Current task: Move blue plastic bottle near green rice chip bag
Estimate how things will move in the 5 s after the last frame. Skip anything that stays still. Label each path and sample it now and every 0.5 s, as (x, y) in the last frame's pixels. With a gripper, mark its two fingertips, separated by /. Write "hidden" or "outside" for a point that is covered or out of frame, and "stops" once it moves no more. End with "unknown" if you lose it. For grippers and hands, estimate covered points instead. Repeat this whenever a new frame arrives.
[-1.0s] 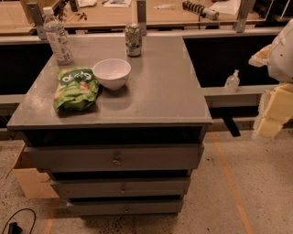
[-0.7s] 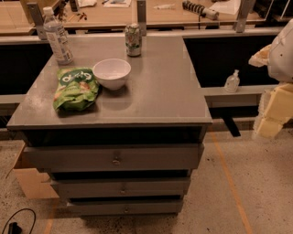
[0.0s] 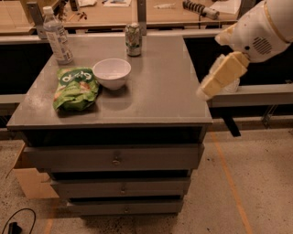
robot gripper: (201, 95)/(205, 85) (163, 72)/(170, 62) (157, 64)/(164, 55) (139, 62)/(146, 53) (106, 58)/(113, 50) (92, 55)/(101, 47) (86, 53)/(94, 45) (60, 45)/(69, 38) (38, 38)/(49, 31) (30, 44)/(43, 35) (31, 48)/(46, 36)

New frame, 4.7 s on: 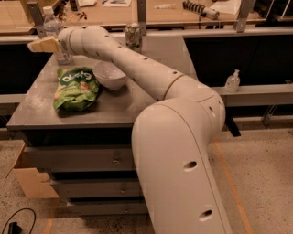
clear plastic water bottle: (58, 37) (58, 37) (58, 37) (58, 36) (57, 34) (58, 33) (62, 38) (65, 43) (63, 45) stops
robot gripper: (29, 47)/(43, 37) (31, 48)/(48, 36) (38, 45)/(52, 35) (44, 41)/(54, 34) (45, 37)/(55, 32) (45, 37)/(55, 31) (49, 42)/(59, 36) (52, 48)/(62, 41) (50, 49)/(60, 42) (49, 50)/(60, 42) (43, 55)/(58, 42)

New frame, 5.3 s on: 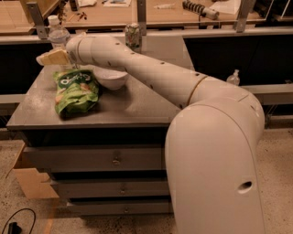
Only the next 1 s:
robot gripper: (38, 60)/(57, 41) (53, 54)/(67, 40) (68, 47)/(77, 39)

